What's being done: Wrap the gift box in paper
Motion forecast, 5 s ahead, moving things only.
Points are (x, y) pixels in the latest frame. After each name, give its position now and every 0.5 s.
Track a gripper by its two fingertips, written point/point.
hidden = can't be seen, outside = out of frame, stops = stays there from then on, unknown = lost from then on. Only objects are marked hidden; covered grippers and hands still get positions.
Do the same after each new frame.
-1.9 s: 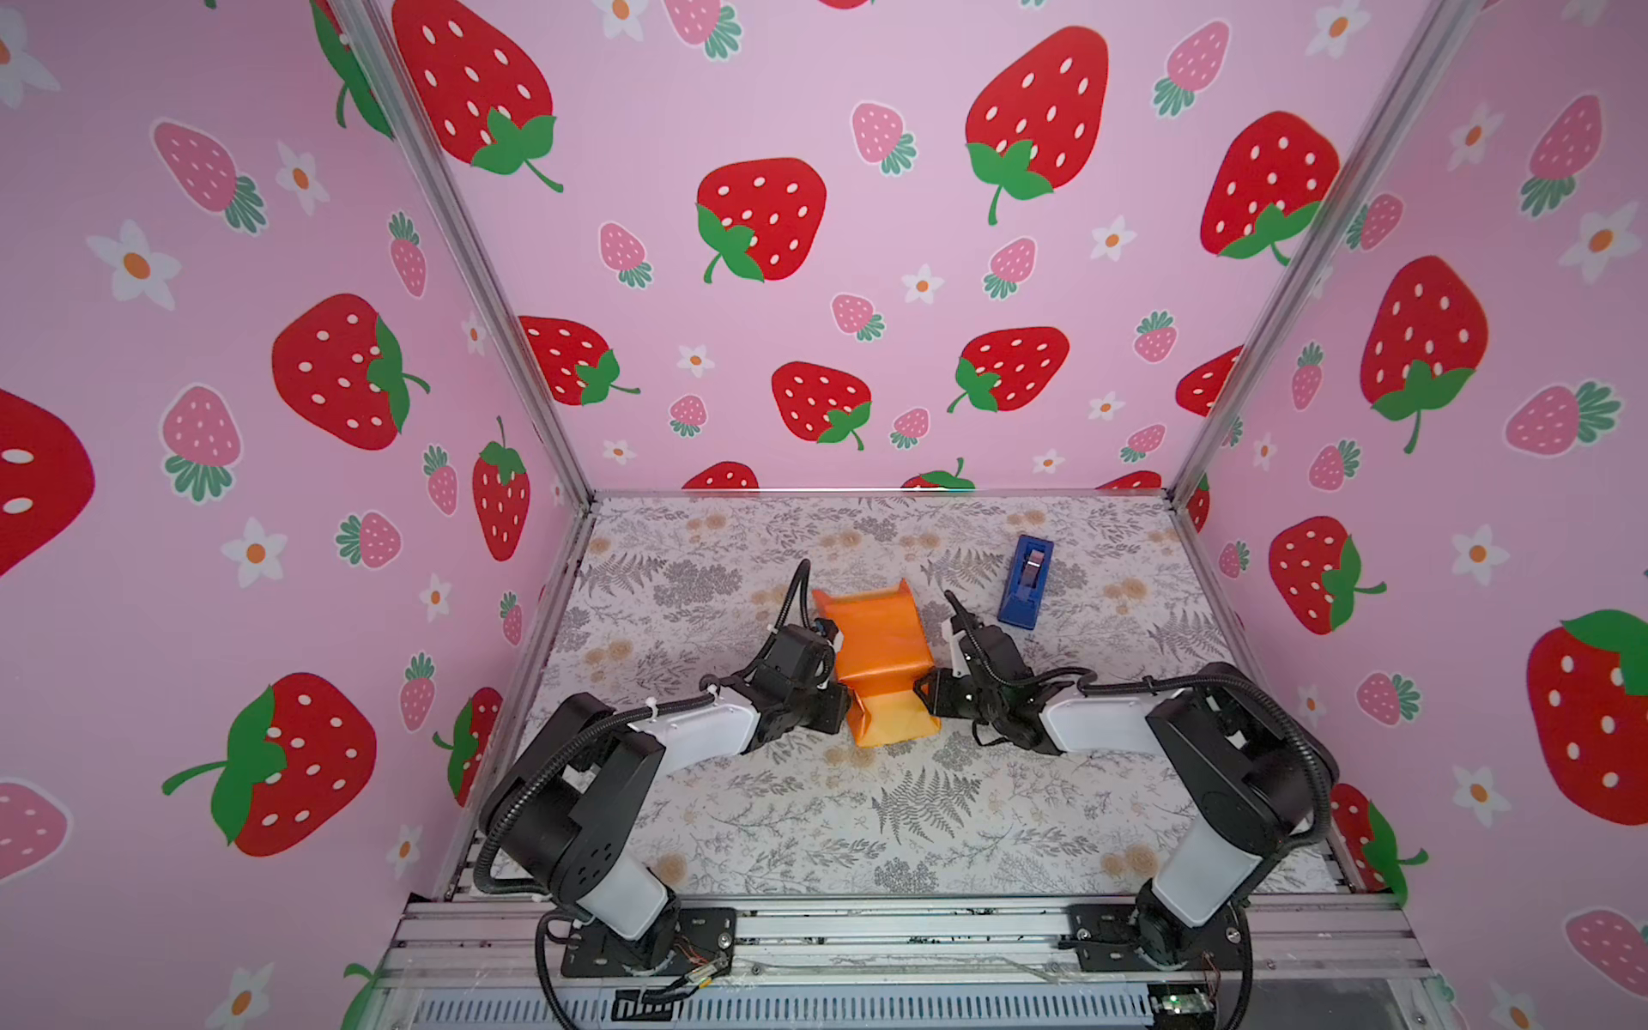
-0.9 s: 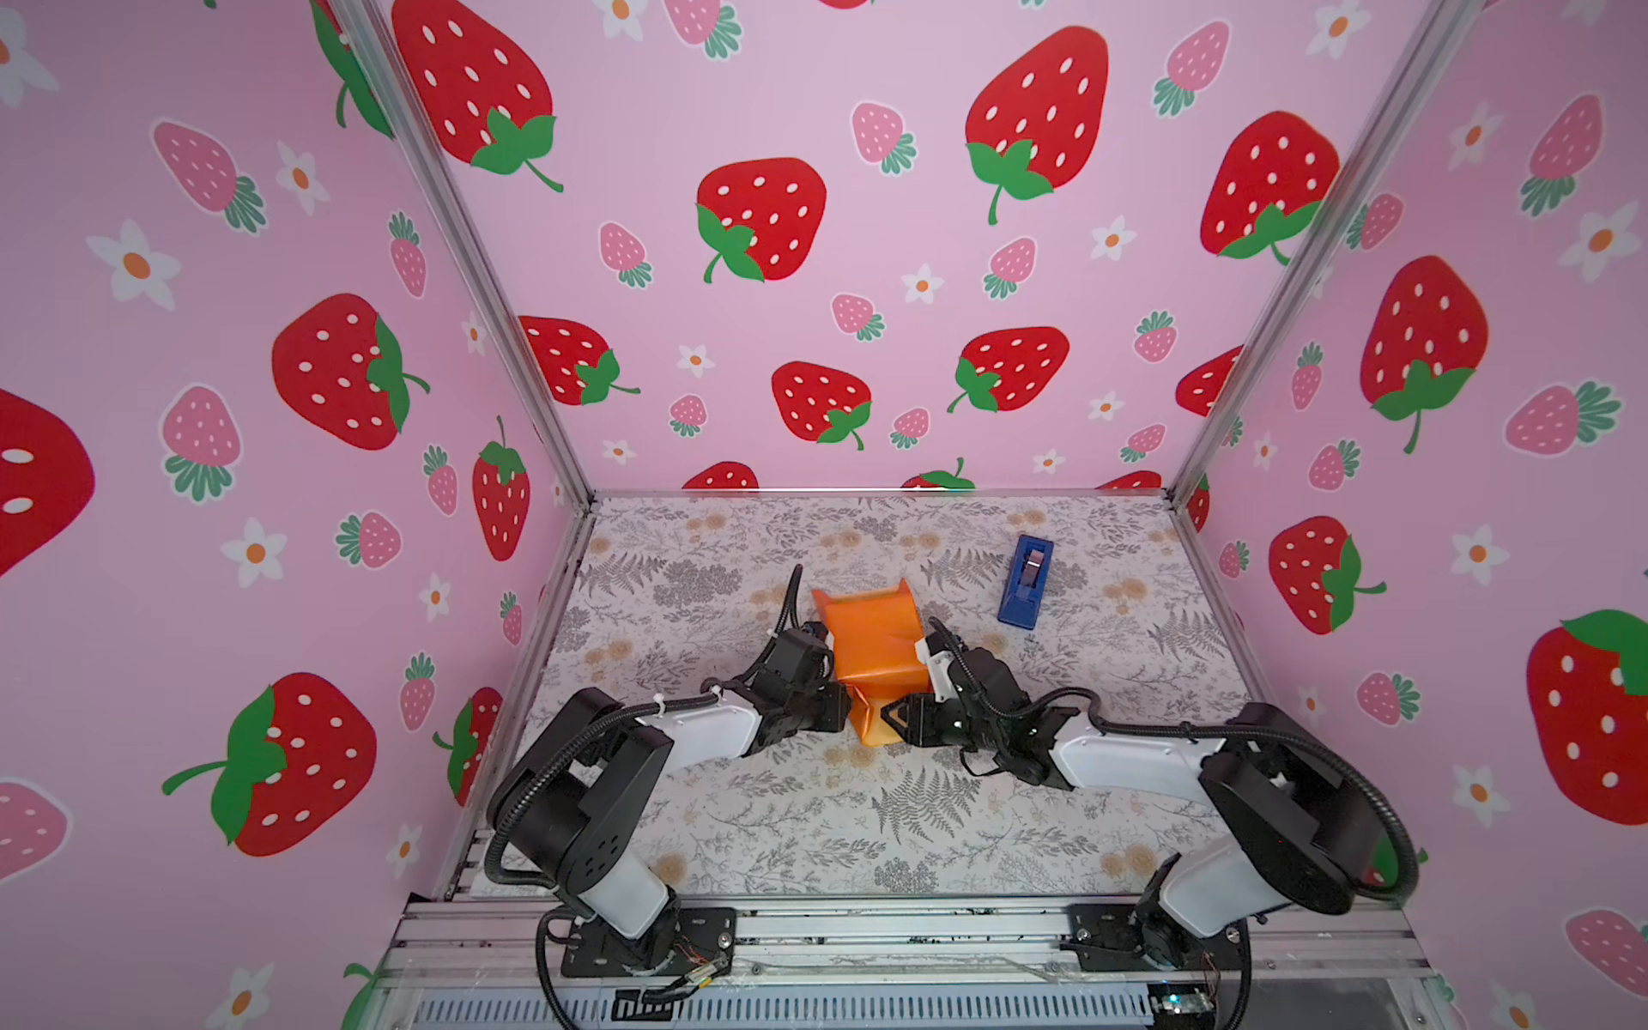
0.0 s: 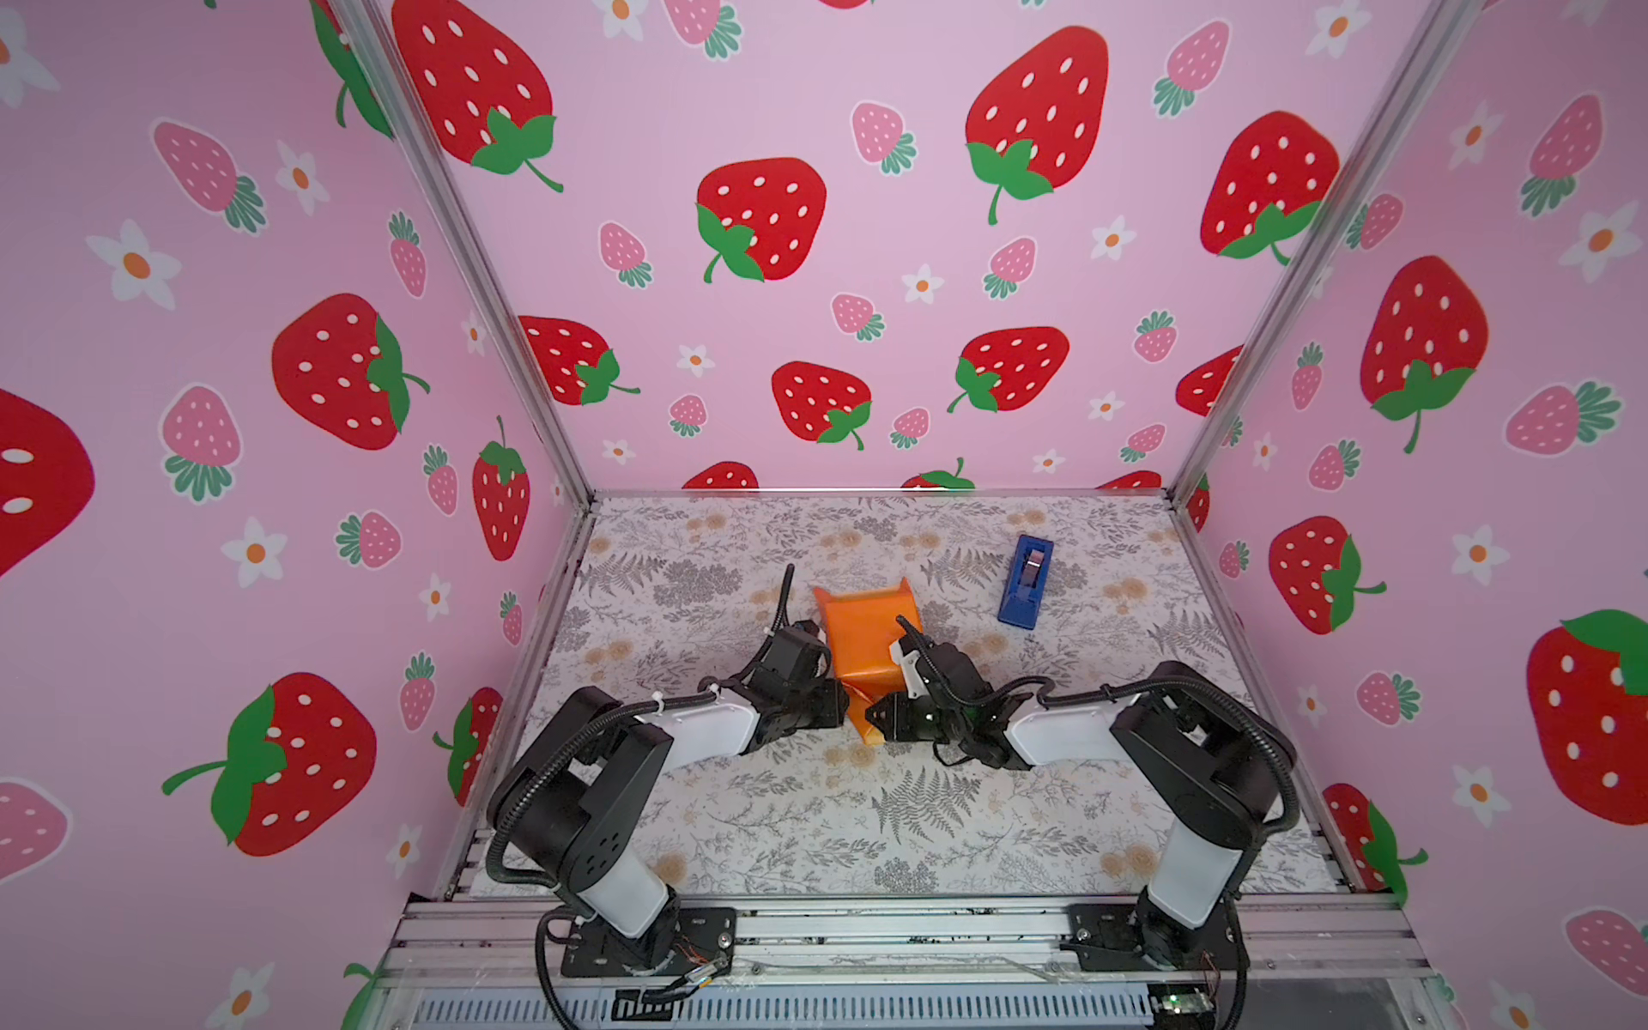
robot's left gripper: (824, 700)/(846, 699) (824, 700)/(846, 699) (824, 695)/(850, 694) (829, 682)/(855, 677) (829, 682)/(855, 676) (829, 685)/(855, 679) (831, 688)/(856, 682) (841, 686)/(857, 682) (857, 697)/(864, 695) (864, 692)/(866, 691) (870, 680)/(870, 680)
robot's right gripper: (866, 715)/(870, 716) (876, 697)/(881, 698) (878, 696)/(891, 697) (894, 679)/(909, 680) (949, 682)/(960, 684) (915, 697)/(921, 698) (902, 690)/(908, 691) (894, 688)/(899, 689) stops

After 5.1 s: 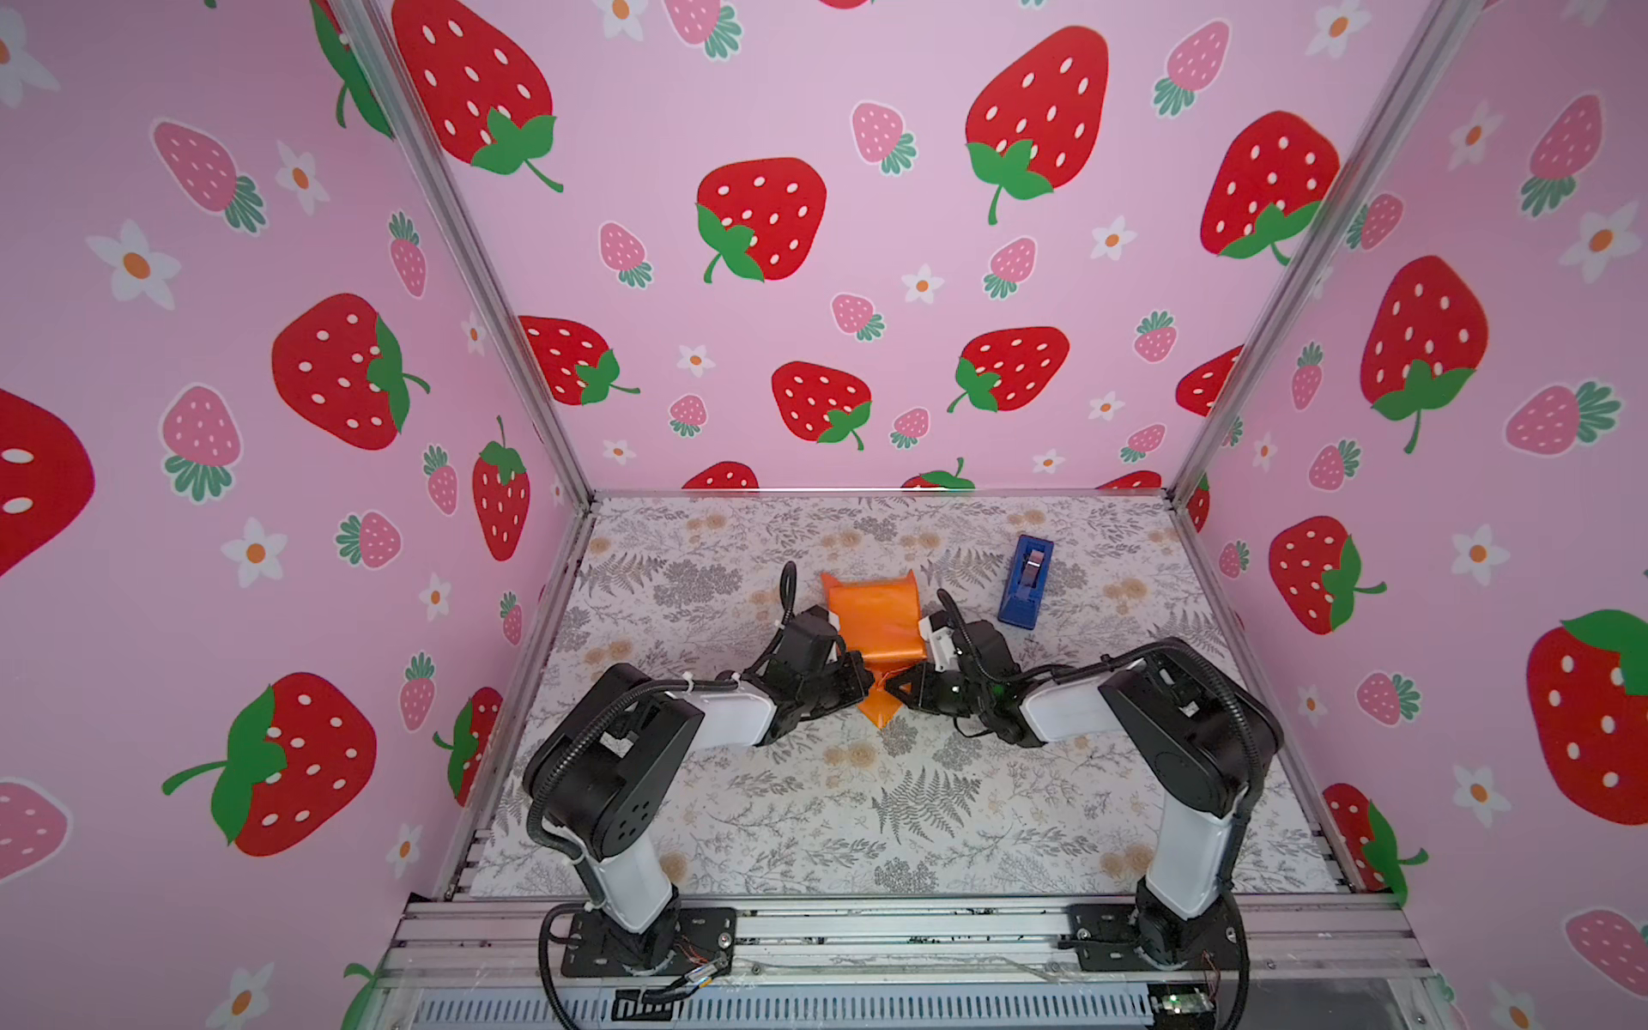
orange paper-wrapped gift box: (875, 639) (875, 638) (875, 637) (875, 636) (874, 633) (873, 631) (871, 629) (870, 626) (874, 631) (881, 649) (891, 680)
robot's left gripper: (871, 677)/(871, 677) (872, 674)/(872, 674) (866, 676)/(869, 676) (864, 680)/(879, 689) (867, 688)/(885, 713) (873, 705)/(885, 731) (880, 700)/(890, 719) (883, 705)/(883, 706) (892, 701)/(892, 701) (887, 721)/(887, 721) (892, 749)/(892, 749)
robot's right gripper: (884, 686)/(888, 688) (882, 683)/(885, 684) (880, 679)/(883, 680) (879, 677)/(881, 678) (877, 674)/(880, 675) (877, 674)/(880, 675) (878, 675)/(881, 676) (879, 675)/(881, 676) (894, 675)/(896, 677) (953, 667)/(956, 668) (934, 678)/(938, 678)

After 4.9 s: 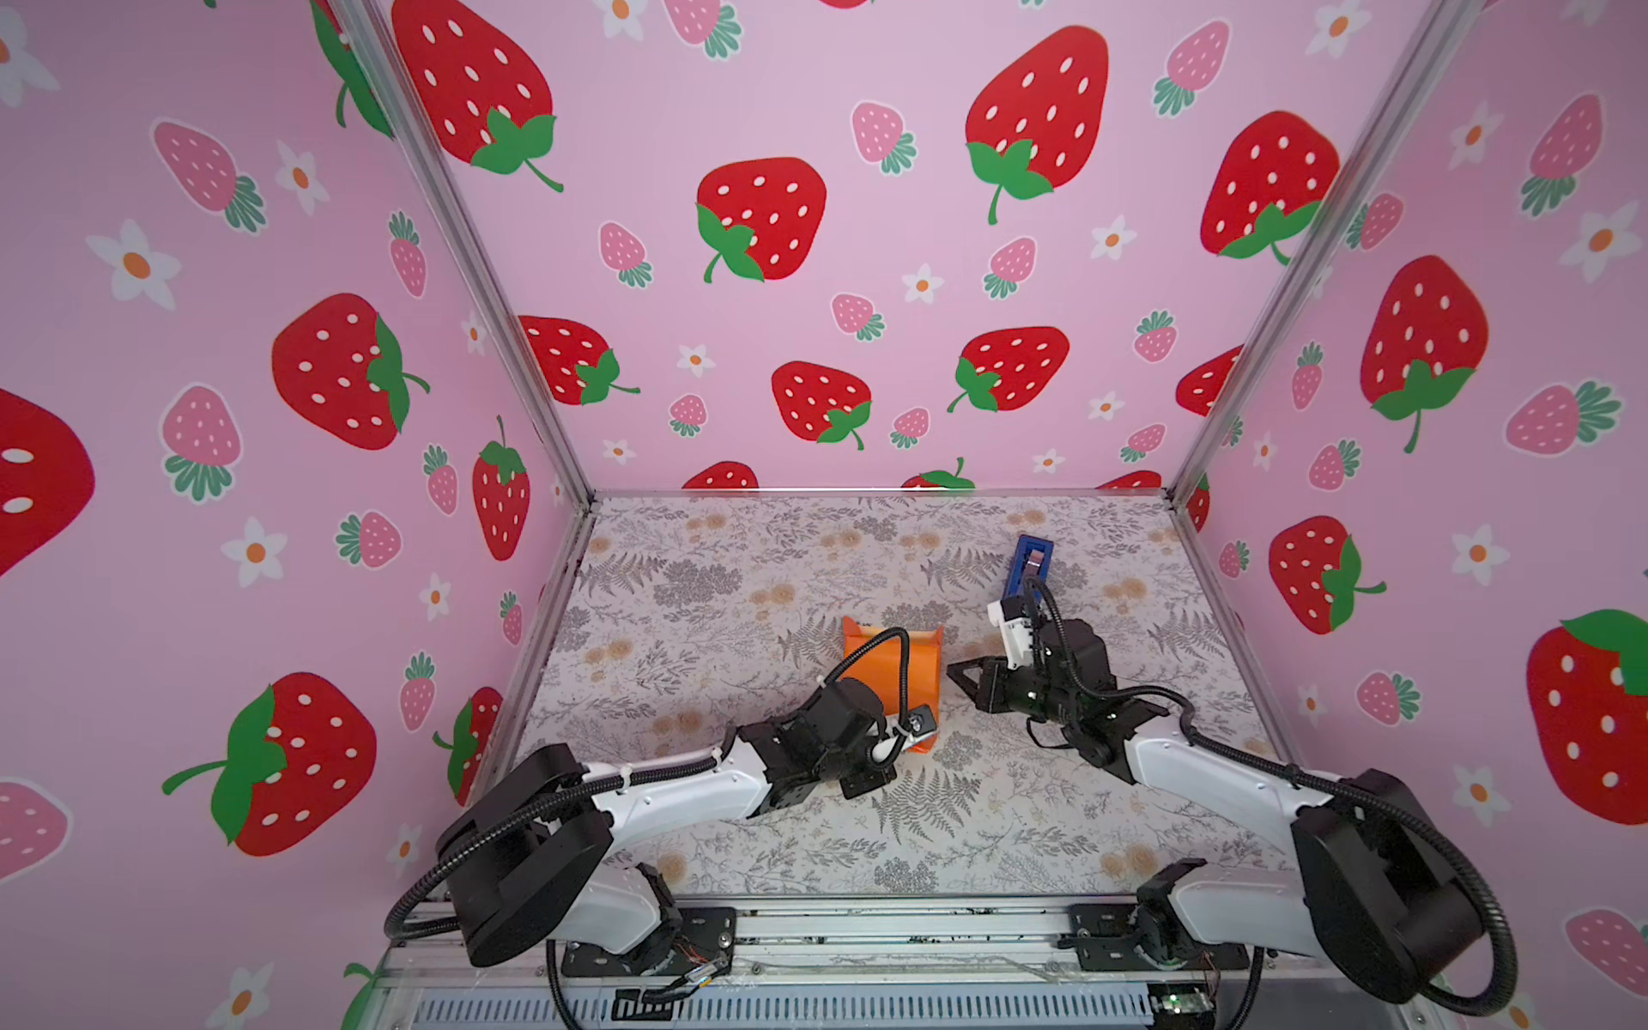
robot's left gripper: (894, 743)/(894, 743) (892, 750)/(892, 750) (892, 744)/(892, 744) (892, 742)/(892, 742) (892, 740)/(892, 740) (897, 734)/(897, 734) (902, 729)/(903, 735) (881, 695)/(890, 729) (869, 689)/(879, 751) stops
robot's right gripper: (946, 671)/(951, 672) (901, 704)/(904, 705) (901, 704)/(906, 706) (938, 718)/(961, 705) (928, 753)/(965, 710) (910, 755)/(948, 709) (907, 738)/(945, 700) stops

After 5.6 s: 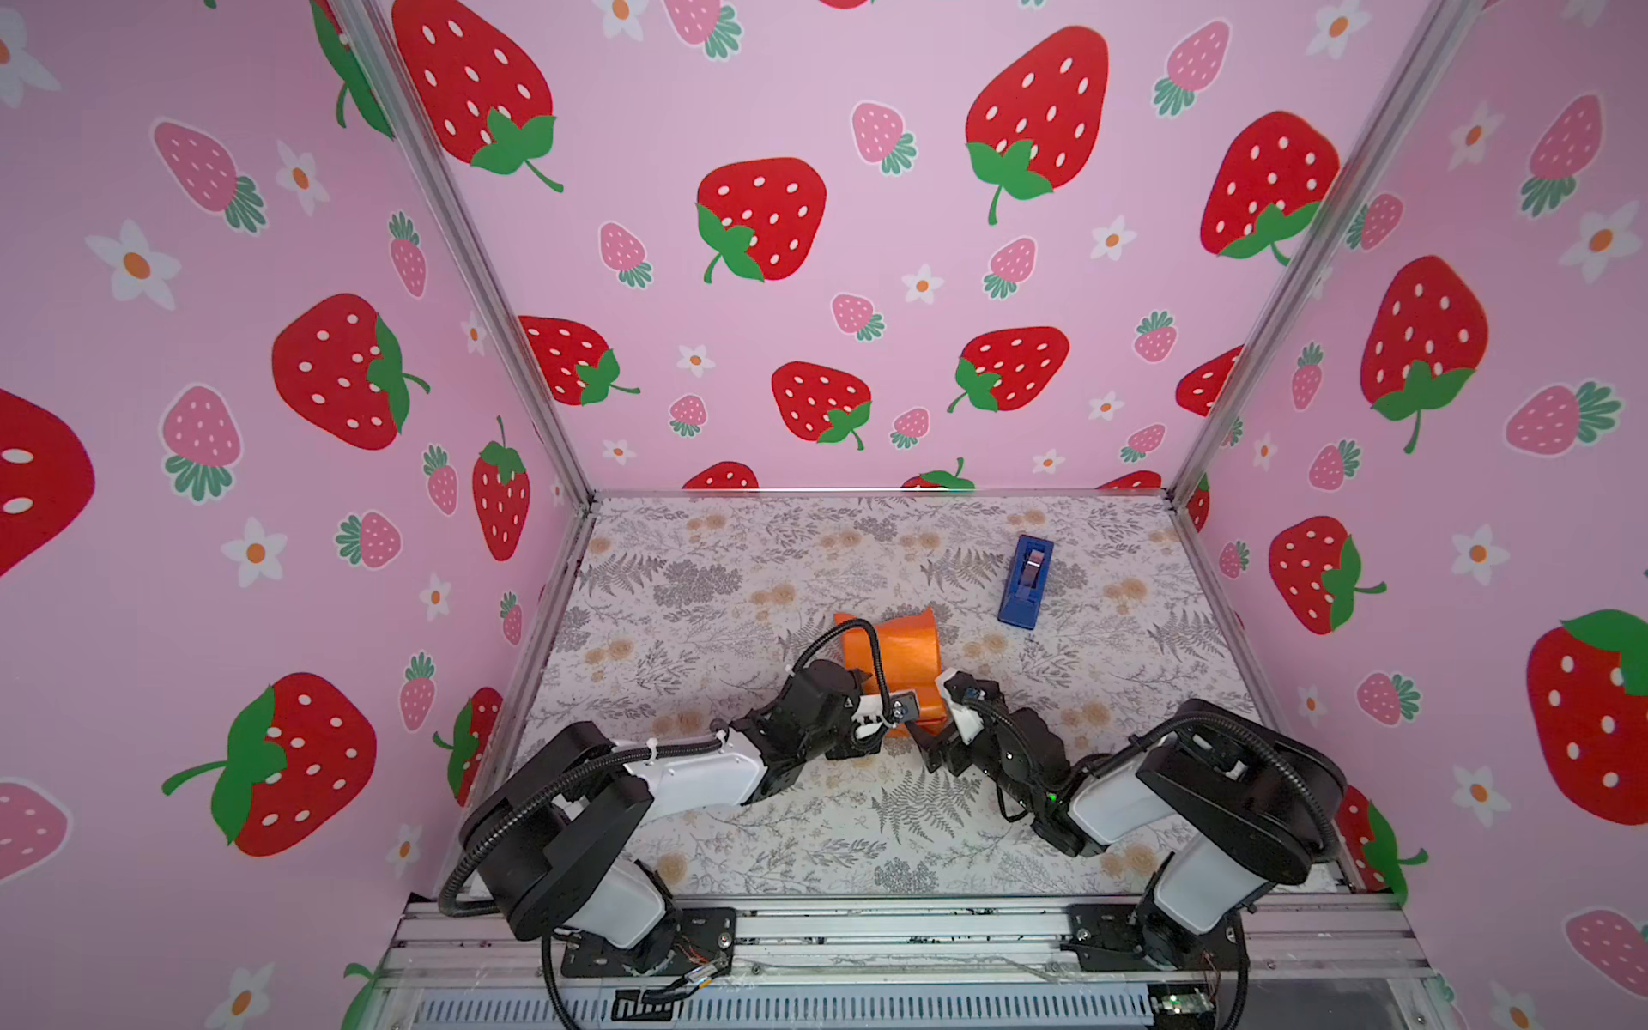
robot's right gripper: (907, 716)/(954, 681) (902, 713)/(950, 679) (910, 704)/(959, 671) (947, 676)/(956, 675) (912, 706)/(912, 706) (896, 712)/(896, 712) (901, 708)/(901, 708) (990, 647)/(992, 648) (1029, 604)/(1037, 611) (1029, 575)/(1038, 585) (1019, 580)/(1023, 587)

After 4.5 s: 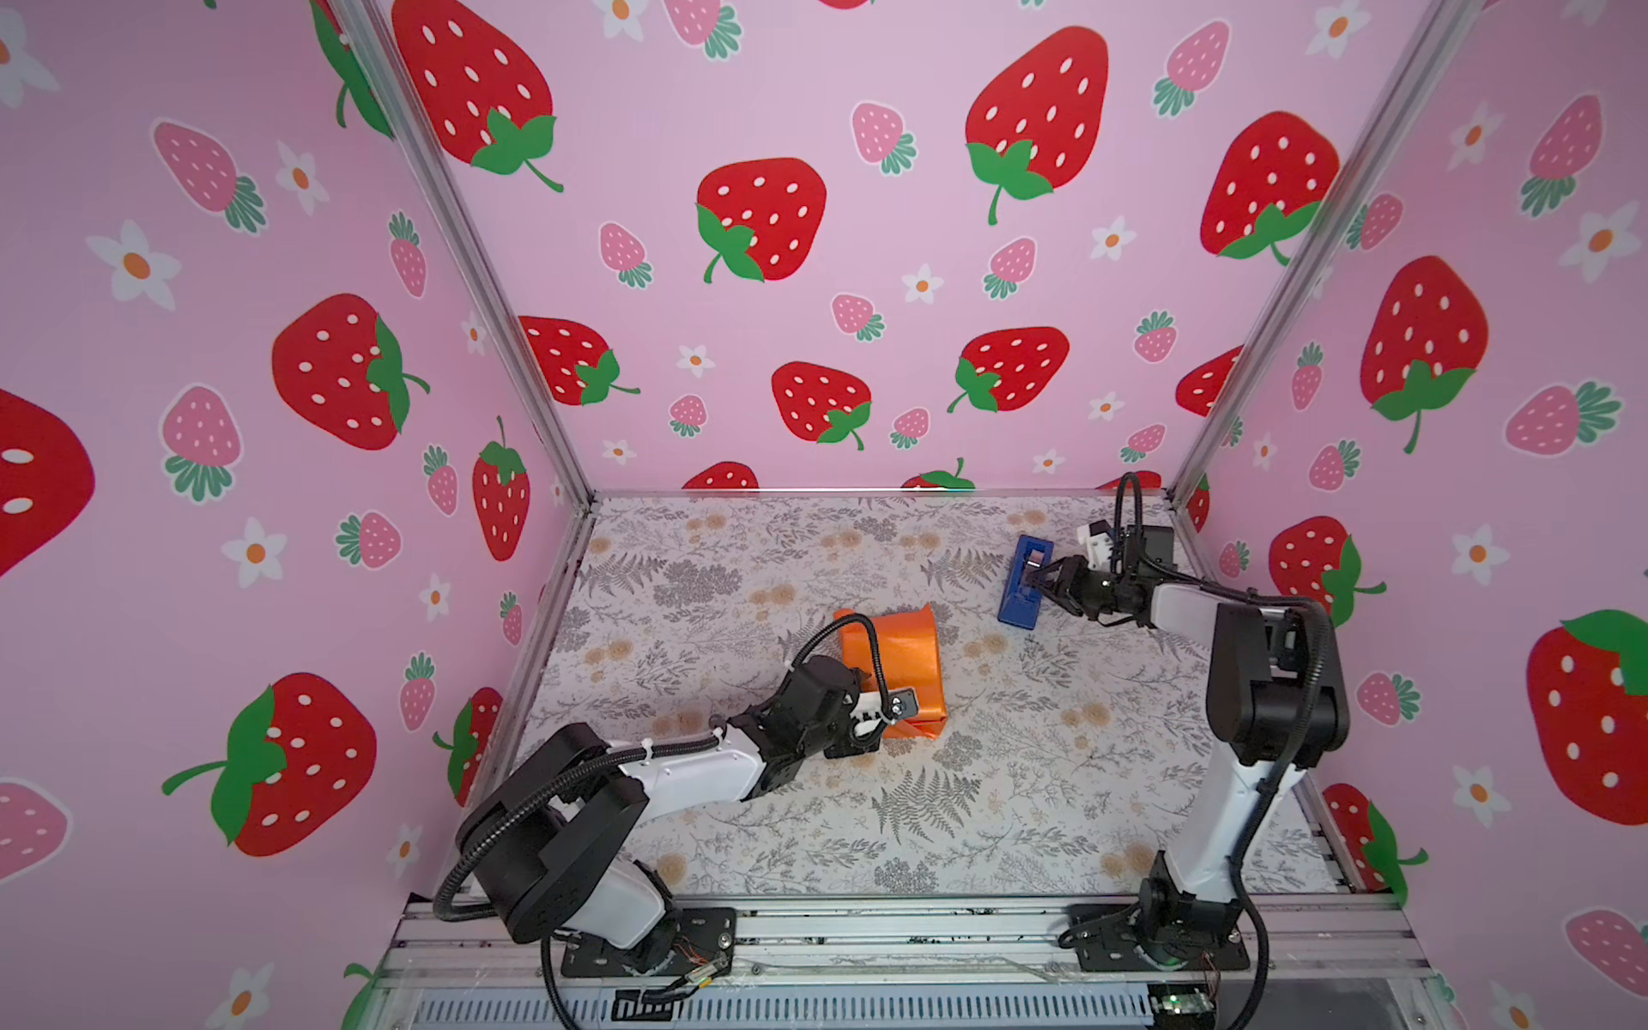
robot's right gripper: (1028, 575)/(1037, 586) (1019, 580)/(1023, 587) (1018, 583)/(1018, 583) (1023, 582)/(1023, 582) (1011, 624)/(1011, 624) (1014, 647)/(1014, 647) (1028, 655)/(1028, 655) (929, 658)/(929, 658) (891, 688)/(891, 688) (887, 718)/(887, 718) (887, 724)/(887, 724)

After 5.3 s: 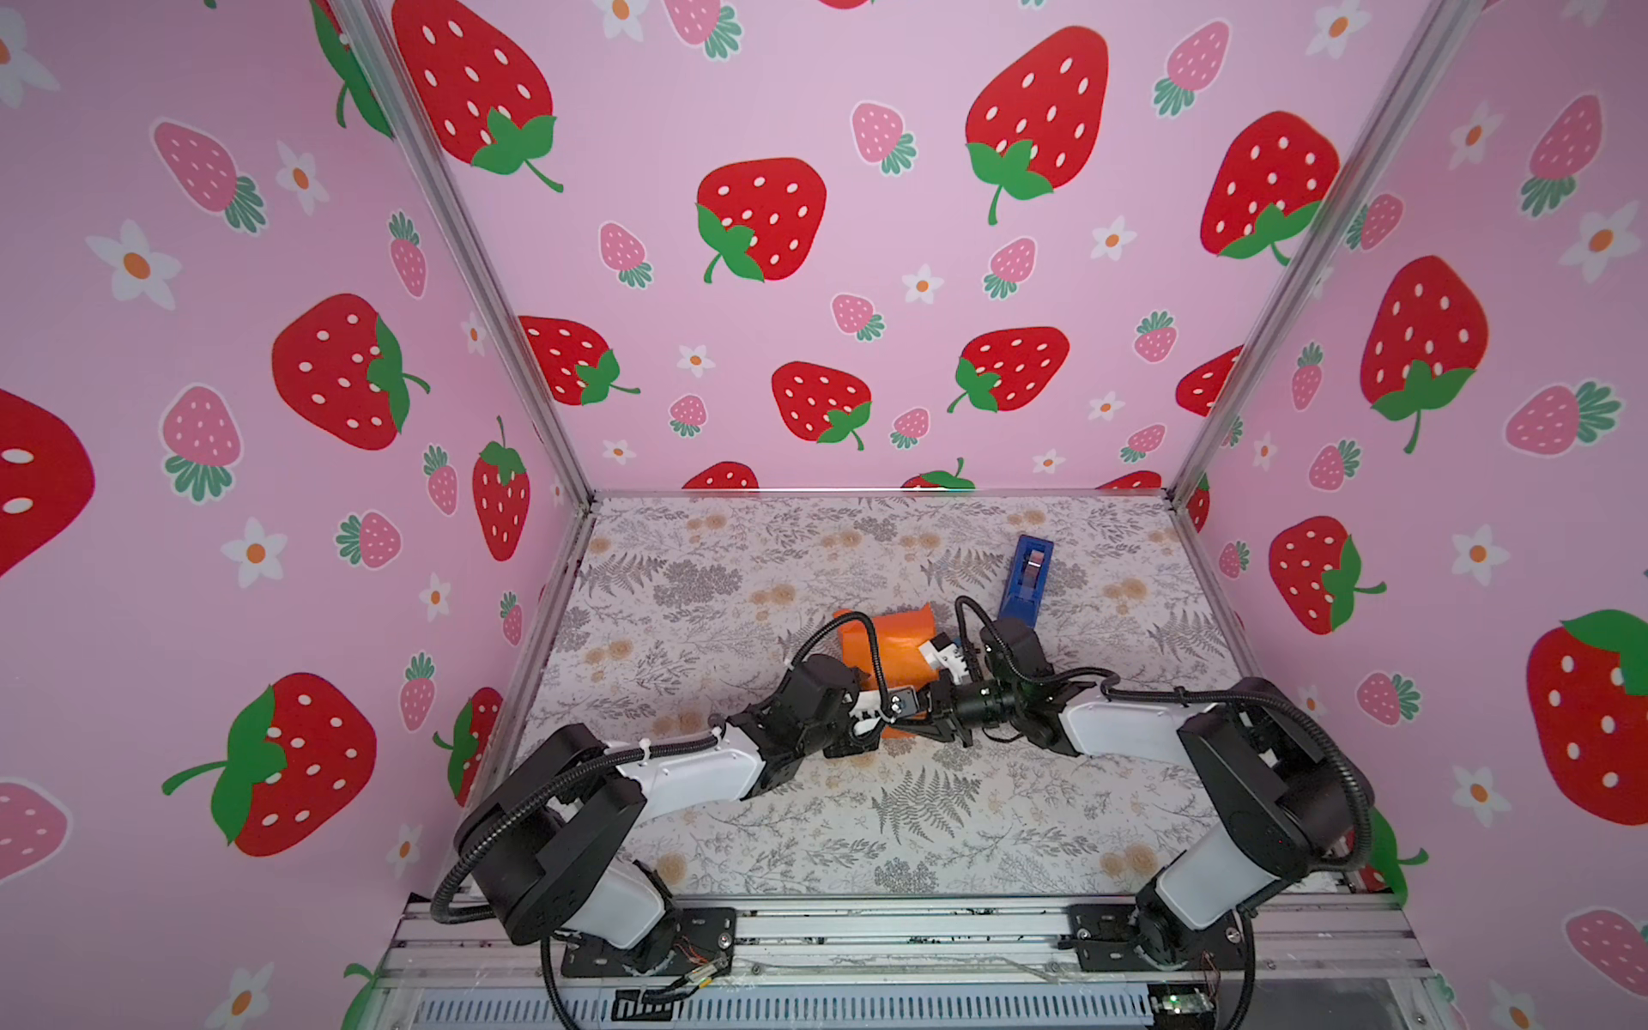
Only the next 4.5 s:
robot's right gripper: (886, 722)/(888, 725) (884, 717)/(891, 728) (879, 718)/(891, 736) (887, 714)/(907, 735) (913, 709)/(926, 720) (902, 716)/(902, 716) (885, 721)/(885, 721) (902, 720)/(902, 720) (904, 734)/(904, 734) (891, 726)/(891, 726)

